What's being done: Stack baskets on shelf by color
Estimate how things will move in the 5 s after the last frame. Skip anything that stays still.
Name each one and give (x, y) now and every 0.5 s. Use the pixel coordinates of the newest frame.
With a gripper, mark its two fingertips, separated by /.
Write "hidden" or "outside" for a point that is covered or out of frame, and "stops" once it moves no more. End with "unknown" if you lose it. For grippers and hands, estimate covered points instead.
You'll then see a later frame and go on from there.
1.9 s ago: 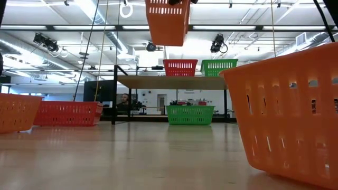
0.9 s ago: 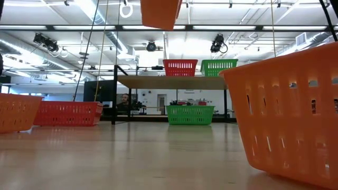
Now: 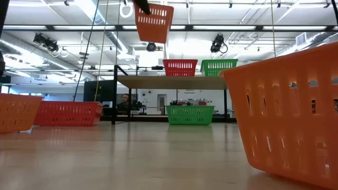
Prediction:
orange plastic basket: (154, 23) (155, 32) (156, 17) (147, 27) (147, 45) (144, 64) (144, 69) stops
robot's left gripper: (149, 15)/(149, 15) (150, 23)/(150, 23) (155, 8)/(155, 8) (144, 17)/(144, 17) (140, 41)/(140, 40) (140, 62)/(140, 62) (139, 67)/(139, 66) (139, 66)/(138, 65) (146, 34)/(145, 33) (143, 17)/(141, 13) (123, 17)/(125, 14)

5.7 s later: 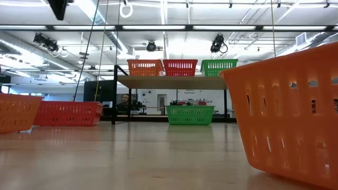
green plastic basket: hidden hidden hidden hidden hidden (12, 94) (61, 96) (111, 98) (139, 82) (154, 53) (168, 25)
robot's left gripper: (59, 20)/(58, 11) (15, 49)/(27, 44) outside outside outside outside outside (102, 81)/(101, 80) (147, 67)/(148, 66) (155, 33)/(156, 32) (155, 25)/(156, 25)

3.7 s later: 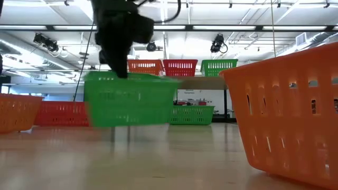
green plastic basket: (131, 99) (145, 70) (159, 42) (173, 13) (181, 18) (189, 23) (197, 27) (204, 37) (210, 47) (216, 56) (217, 61)
robot's left gripper: (123, 81)/(124, 80) (162, 44)/(163, 43) (152, 31)/(152, 30) (156, 25)/(157, 24) (157, 22)/(158, 21) (167, 7)/(169, 1) outside outside outside outside outside
robot's right gripper: outside outside outside outside/(187, 3) (203, 9)/(202, 10) (208, 1)/(208, 1) (206, 17)/(206, 17) (224, 25)/(224, 25) (218, 48)/(218, 48) (219, 50)/(219, 51) (221, 50)/(219, 53)

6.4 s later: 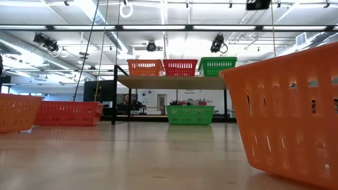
orange plastic basket: (13, 113) (13, 113) (13, 113) (13, 113) (13, 113) (13, 113) (15, 113) (18, 91) (23, 36) (69, 20) (118, 16)
robot's left gripper: outside outside outside outside outside outside/(4, 75) outside outside (4, 11)/(4, 11) outside (109, 12)/(109, 12)
robot's right gripper: outside/(265, 7) outside outside outside outside outside outside outside outside outside outside

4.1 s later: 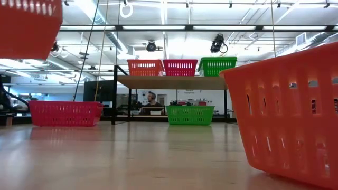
orange plastic basket: (24, 25) (81, 18) (121, 18) (132, 37) (143, 43) (144, 49) (144, 55) (145, 66) stops
robot's left gripper: outside outside (112, 16)/(112, 16) (125, 36)/(125, 36) (140, 42)/(140, 42) (141, 50)/(141, 50) (140, 53)/(139, 53) (140, 54)/(139, 53) (141, 27)/(142, 25) outside outside
robot's right gripper: outside outside outside outside outside outside outside outside outside (185, 35)/(192, 42) (191, 81)/(192, 77)

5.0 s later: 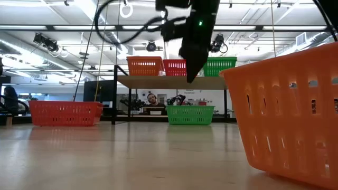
green plastic basket: (190, 115) (190, 115) (190, 115) (190, 115) (190, 115) (190, 114) (190, 100) (189, 78) (188, 55) (194, 38) (206, 37)
robot's right gripper: (191, 81)/(192, 77) (189, 104)/(190, 97) (179, 107)/(181, 101) (170, 109)/(174, 103) (175, 115)/(180, 105) (177, 117)/(181, 108) (181, 114)/(183, 109) (178, 102)/(178, 102) (168, 47)/(168, 47) (193, 5)/(193, 5) (198, 26)/(198, 26)

